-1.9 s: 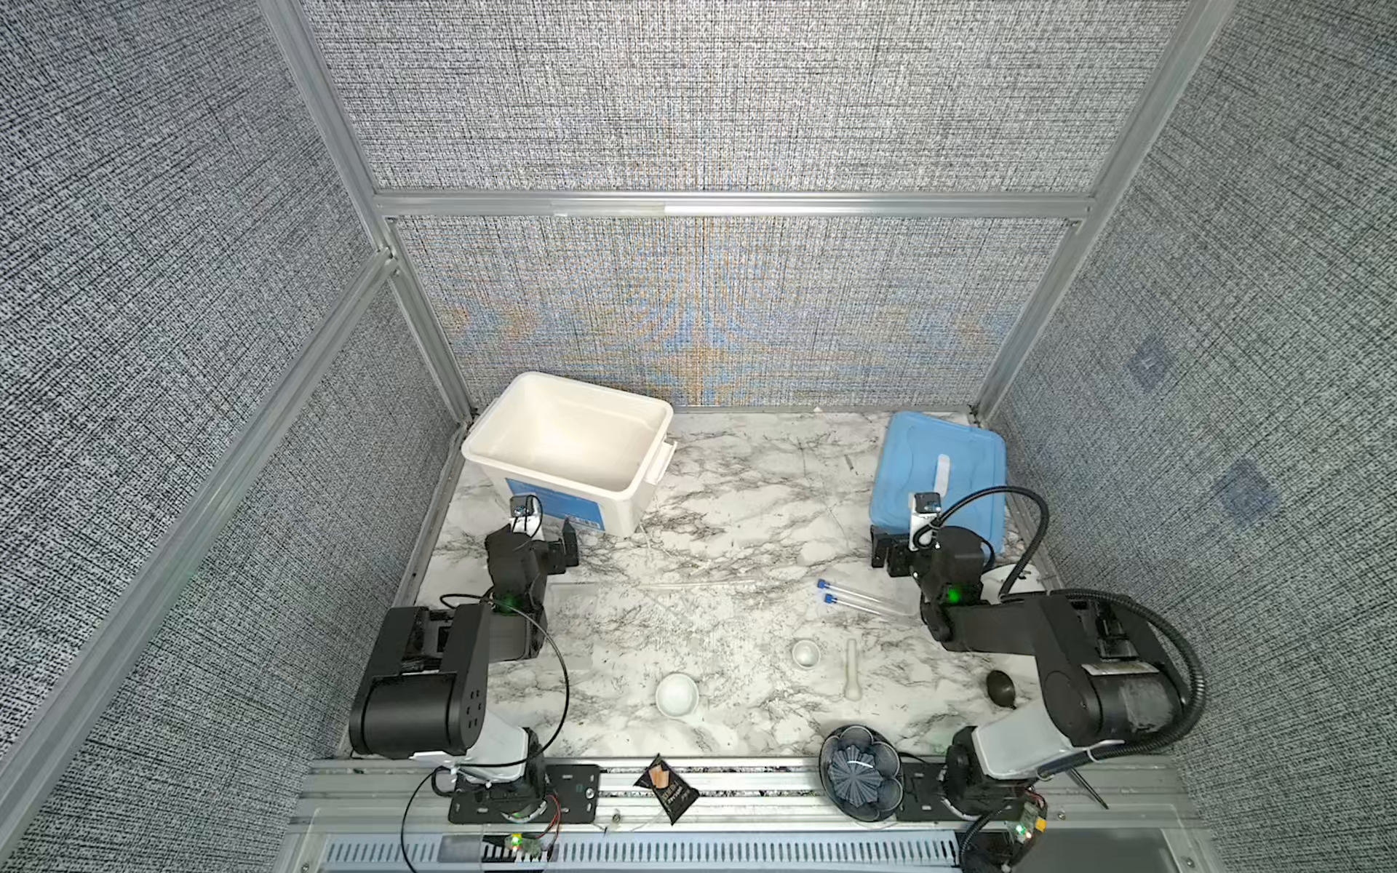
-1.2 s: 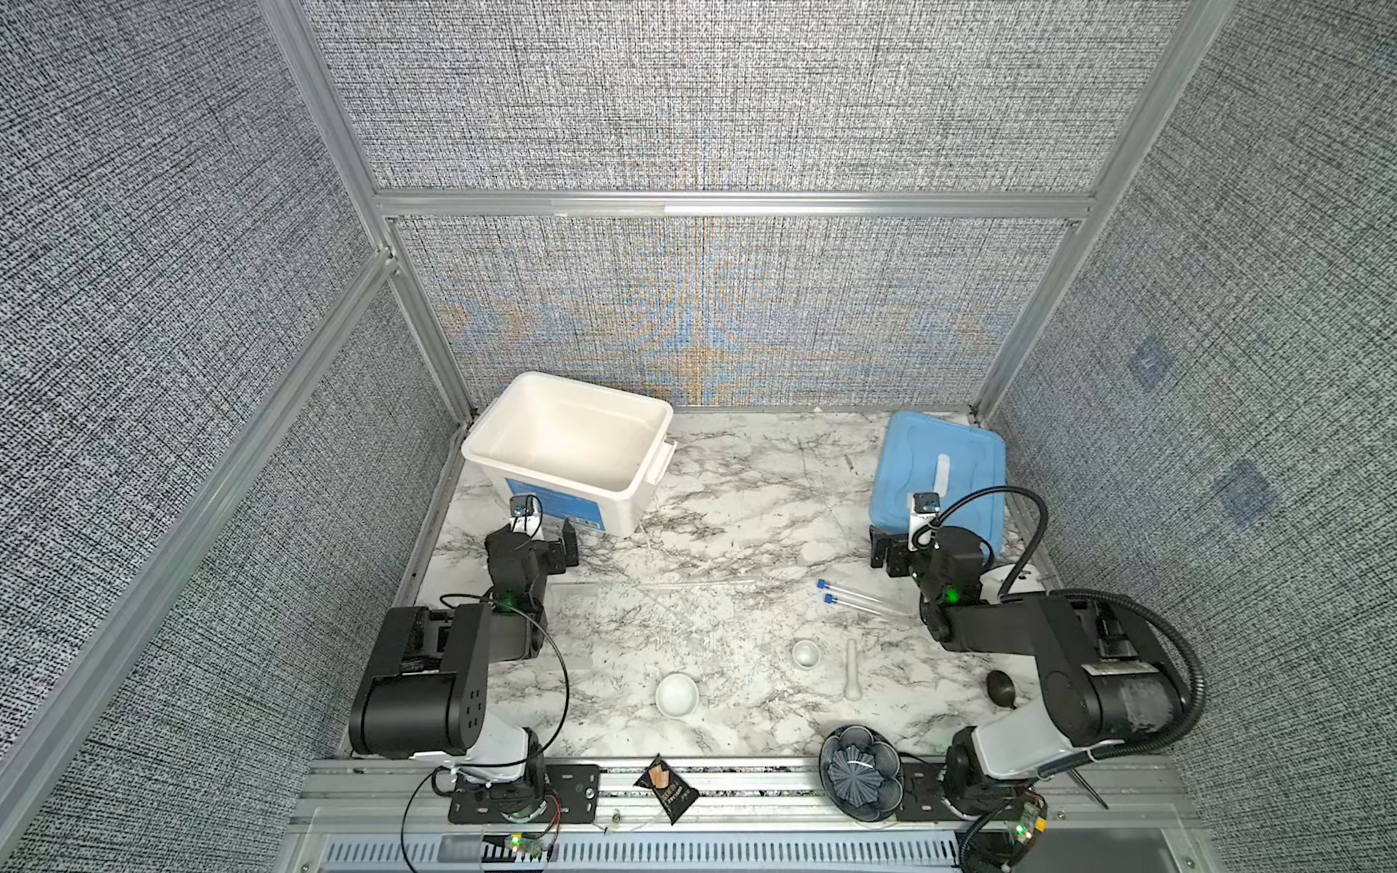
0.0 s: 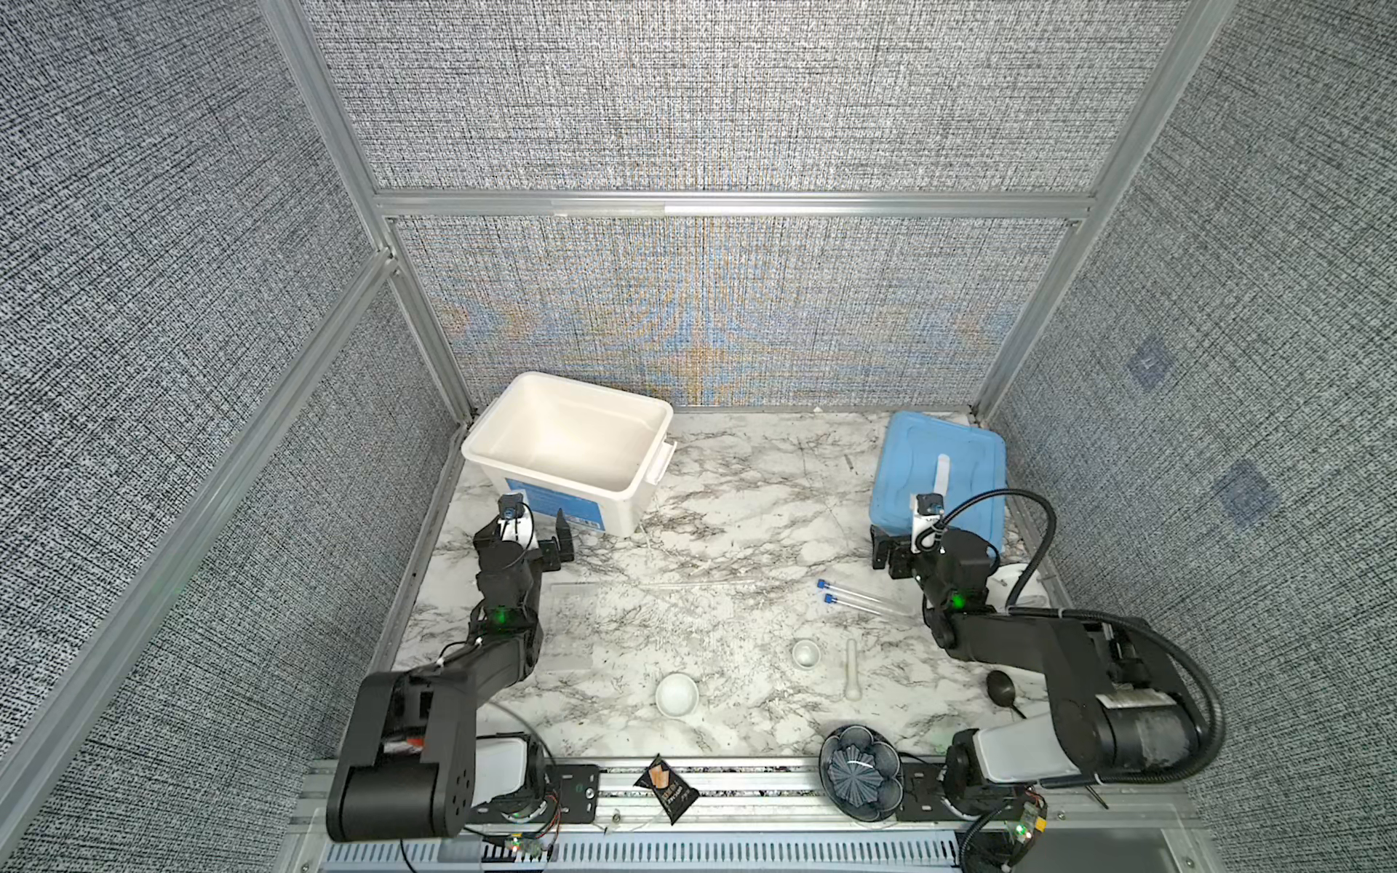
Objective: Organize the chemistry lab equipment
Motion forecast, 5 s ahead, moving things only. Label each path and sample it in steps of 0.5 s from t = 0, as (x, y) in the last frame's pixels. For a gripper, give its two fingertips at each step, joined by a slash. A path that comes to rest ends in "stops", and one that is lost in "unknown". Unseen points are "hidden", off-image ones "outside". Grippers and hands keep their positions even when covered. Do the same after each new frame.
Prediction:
robot's left gripper: (501, 519)/(558, 513) (494, 511)/(556, 504) (506, 579)/(561, 551) (544, 617)/(598, 594) (544, 610)/(600, 609) (564, 605)/(607, 601) (583, 598)/(626, 598) (657, 583)/(697, 596) (708, 574)/(740, 598) (725, 596)/(753, 623) (737, 603)/(770, 632)
robot's right gripper: (873, 527)/(925, 523) (881, 471)/(933, 477) (824, 512)/(872, 506) (836, 507)/(888, 508) (843, 508)/(895, 512) (845, 500)/(898, 505) (848, 505)/(901, 511) (858, 518)/(909, 533) (860, 542)/(913, 558) (860, 549)/(913, 562) (845, 547)/(897, 554)

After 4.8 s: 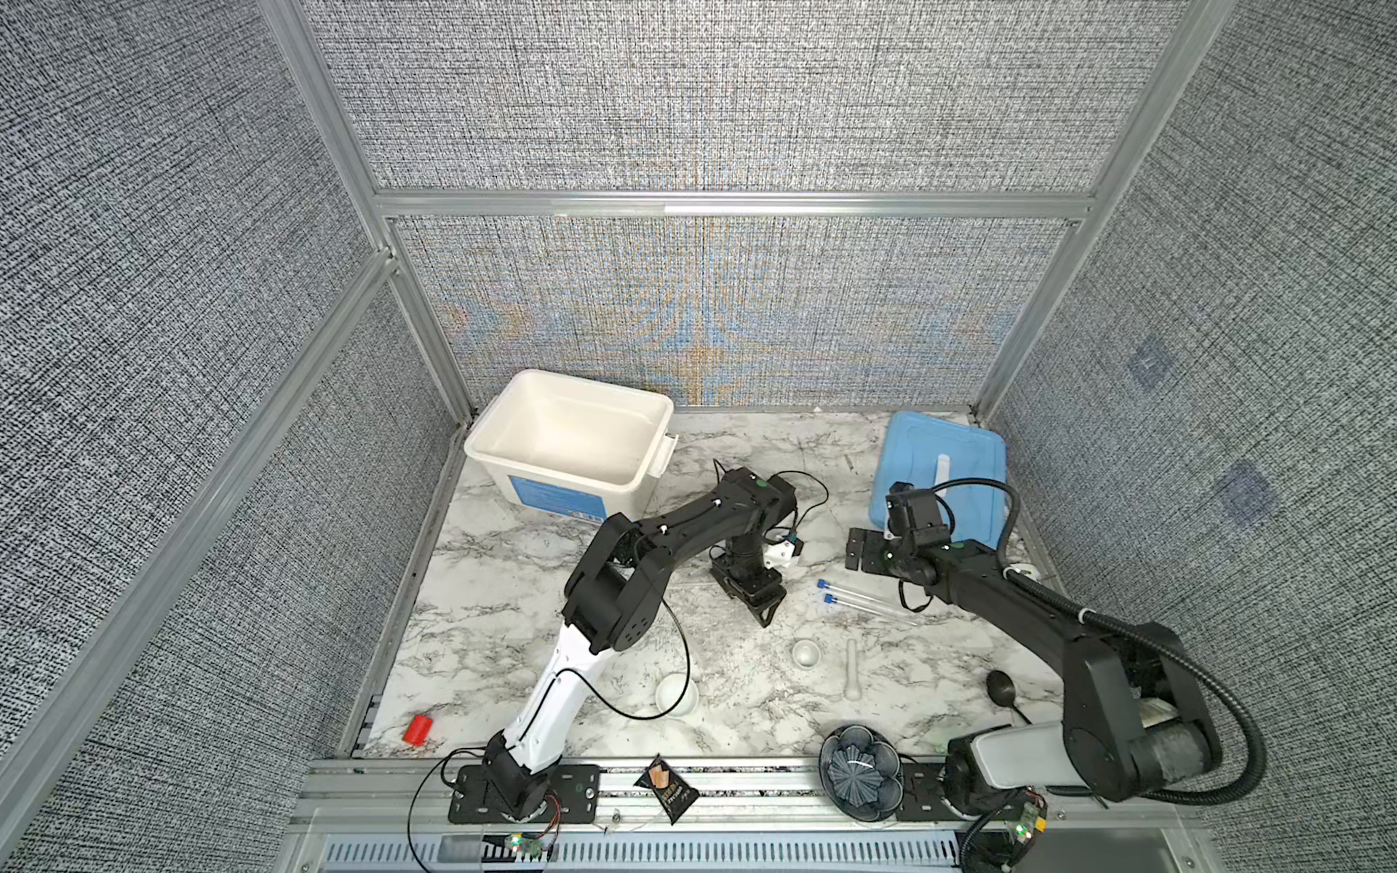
clear test tube with blue cap: (858, 596) (858, 596) (858, 596) (858, 596) (859, 597) (860, 599) (858, 607) hidden hidden (738, 573) (740, 572)
robot's left gripper: (737, 600)/(766, 625) (733, 588)/(771, 621) (669, 543)/(718, 562) (624, 522)/(680, 535) (610, 522)/(668, 534) (600, 525)/(660, 535) (576, 517)/(639, 520) (558, 510)/(623, 502) (563, 505)/(626, 493) (562, 516)/(624, 503) (563, 521)/(624, 507)
robot's right gripper: (848, 547)/(901, 555) (839, 540)/(890, 541) (815, 564)/(847, 544) (814, 597)/(835, 576) (815, 594)/(829, 578) (824, 591)/(831, 582) (818, 573)/(825, 565) (797, 548)/(804, 541) (747, 560)/(755, 553) (724, 551)/(731, 545) (735, 552)/(743, 547)

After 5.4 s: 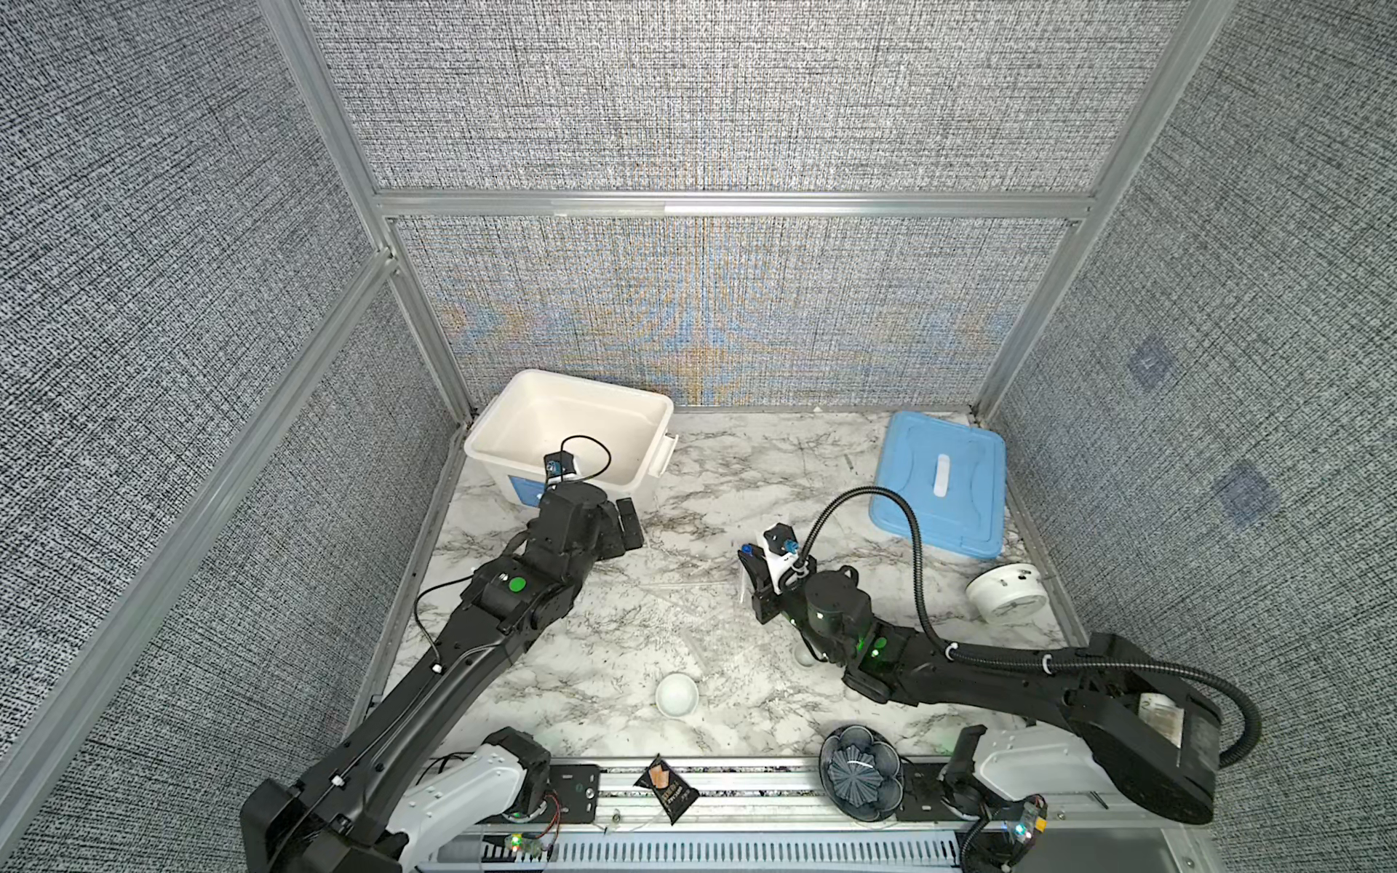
robot's left gripper: (568, 519)/(629, 505) (575, 518)/(635, 504) (574, 516)/(634, 503) (560, 459)/(625, 451) (547, 447)/(610, 440) (548, 453)/(609, 442) (551, 478)/(610, 463) stops
robot's right gripper: (741, 552)/(749, 547) (738, 570)/(748, 562) (746, 562)/(769, 547) (809, 538)/(842, 528) (821, 595)/(846, 580) (823, 610)/(843, 591) (832, 617)/(843, 606) (829, 613)/(837, 604) (822, 595)/(829, 588) stops

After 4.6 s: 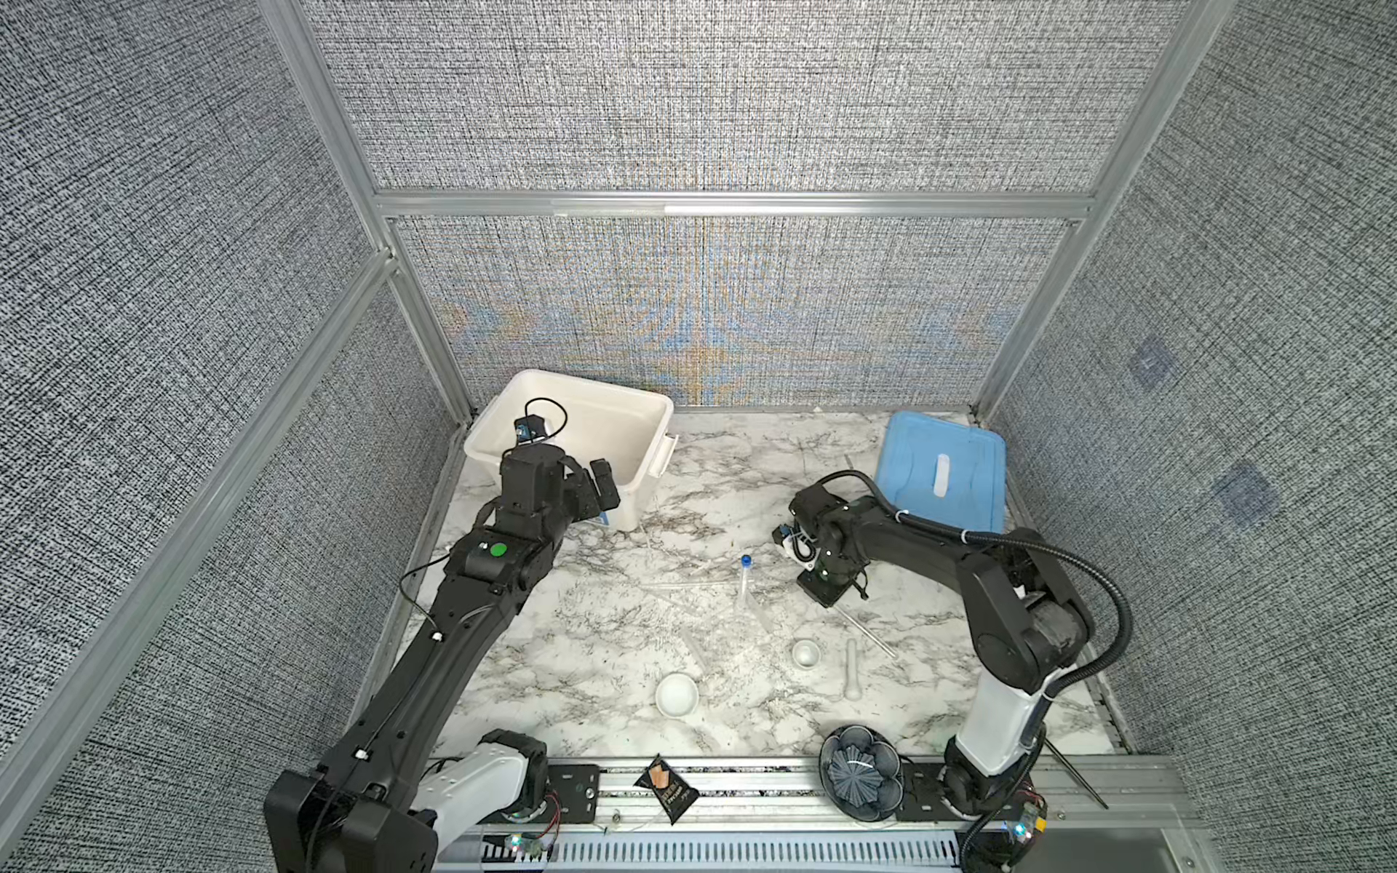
clear test tube with blue cap: (858, 624) (858, 624) (853, 619) (839, 607) (826, 594) (787, 587) (731, 583) stops
robot's left gripper: (547, 483)/(606, 467) (544, 486)/(604, 469) (539, 491)/(599, 474) (529, 510)/(590, 493) (534, 518)/(595, 502) (546, 525)/(604, 504) (537, 530)/(593, 501) (539, 535)/(590, 499) (544, 534)/(594, 497) (551, 534)/(601, 499) (556, 534)/(605, 499)
robot's right gripper: (818, 598)/(825, 591) (817, 601)/(827, 591) (819, 599)/(826, 592) (820, 574)/(828, 568) (807, 561)/(815, 554) (762, 572)/(771, 565) (718, 565)/(726, 557) (711, 566)/(718, 559) (712, 564)/(720, 556) (722, 571)/(730, 564) (725, 576)/(737, 565)

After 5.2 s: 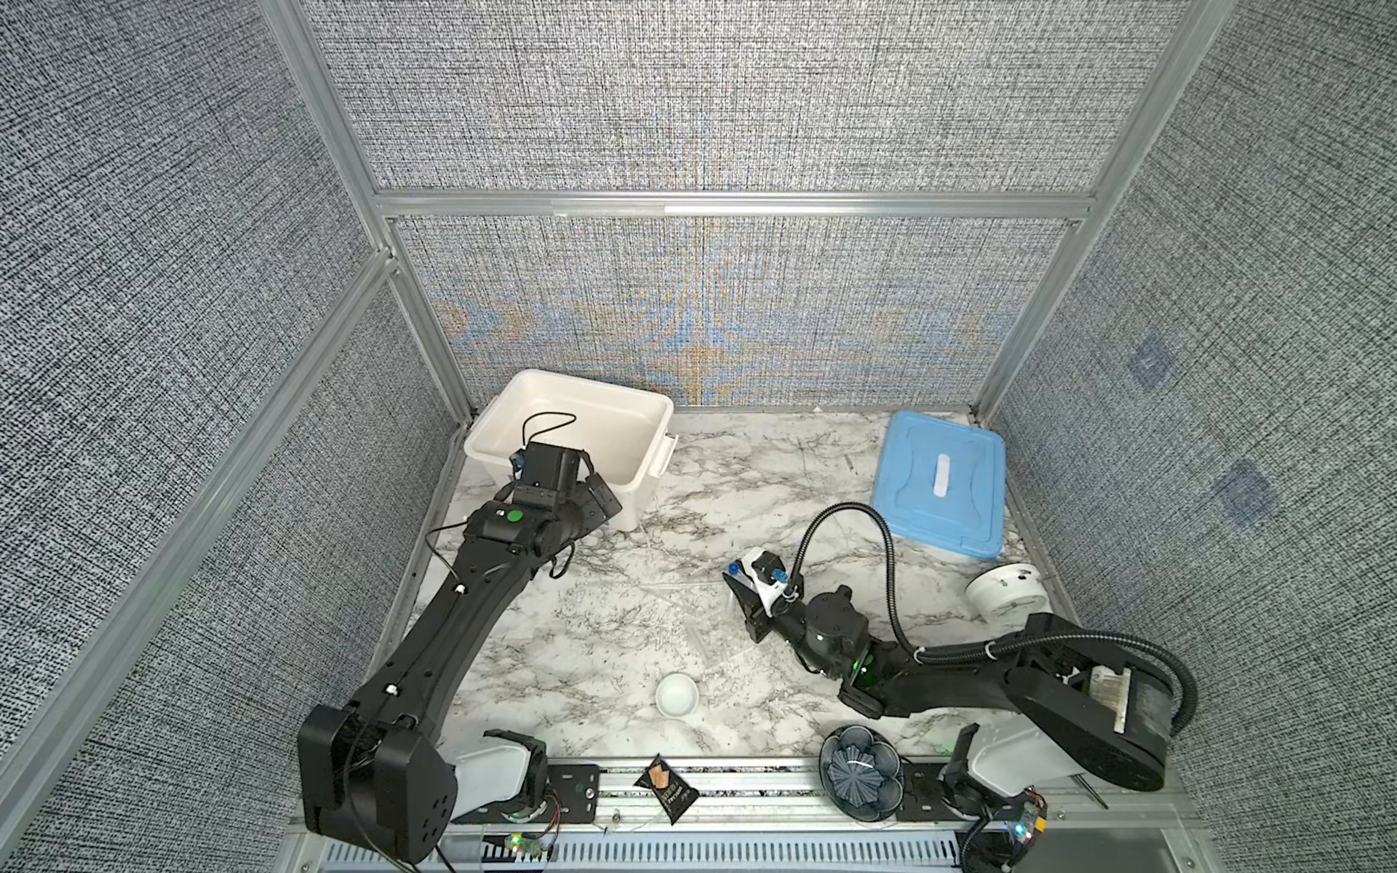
robot's left gripper: (557, 532)/(606, 497) (556, 531)/(605, 497) (545, 508)/(601, 482) (544, 507)/(603, 494) (539, 508)/(599, 496) (534, 506)/(595, 496) (528, 485)/(592, 477) (564, 453)/(623, 449) (596, 428)/(650, 426) (613, 440)/(663, 443) (612, 456)/(663, 461)
robot's right gripper: (724, 574)/(737, 563) (728, 574)/(740, 564) (725, 553)/(752, 529) (739, 558)/(763, 544) (725, 573)/(748, 559) (743, 542)/(770, 530) (821, 513)/(853, 509) (876, 471)/(913, 481) (854, 498)/(881, 518) (828, 478)/(856, 496) (841, 473)/(873, 489)

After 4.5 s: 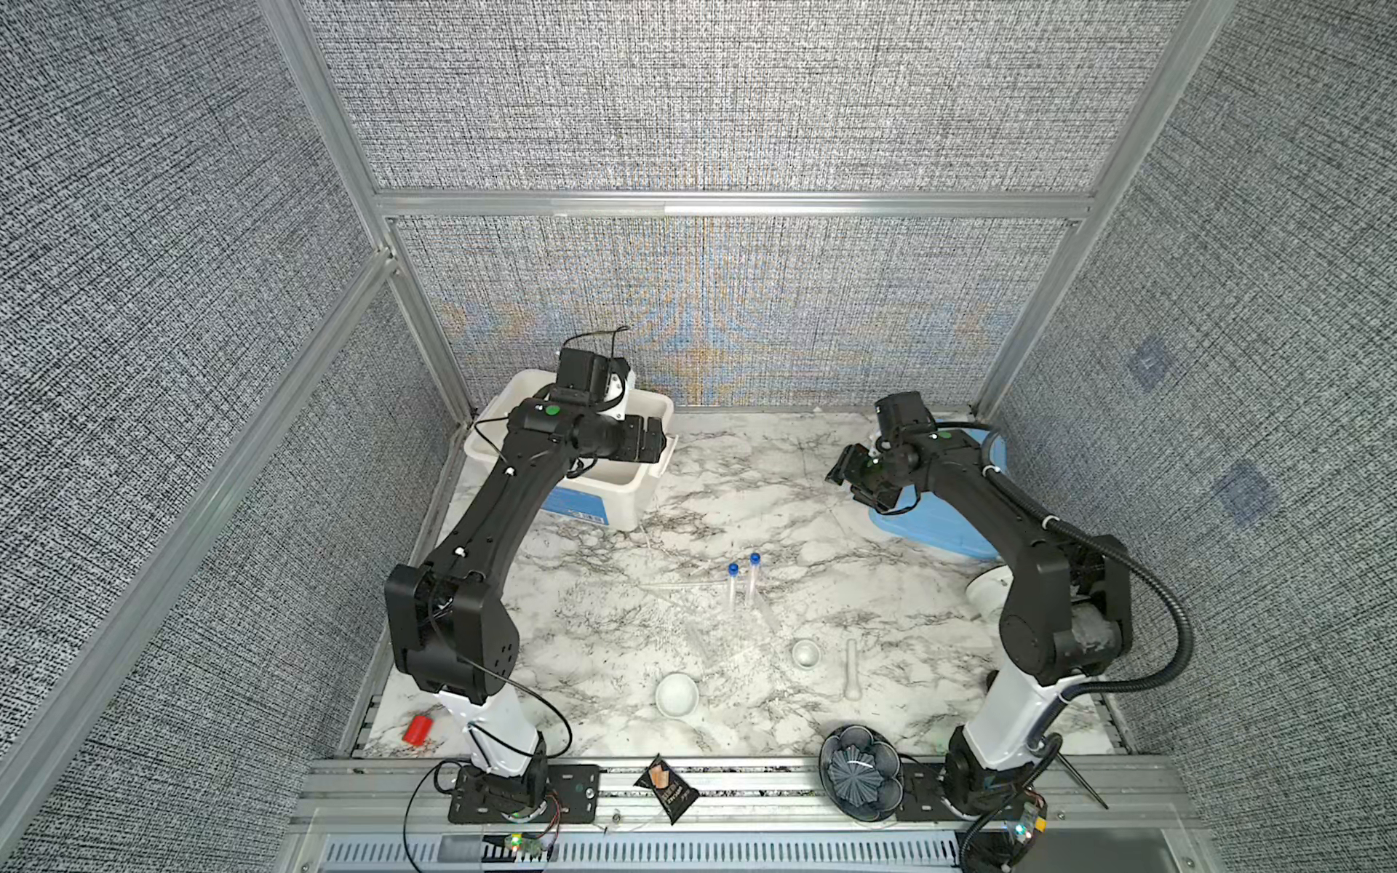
robot's right gripper: (828, 478)/(856, 496) (841, 473)/(873, 489) (890, 480)/(923, 496) (868, 469)/(897, 484) (870, 475)/(900, 488) (816, 543)/(842, 548) (780, 598)/(794, 601) (769, 608)/(779, 610) (769, 622)/(777, 623) (767, 640)/(774, 642) (780, 621)/(797, 620)

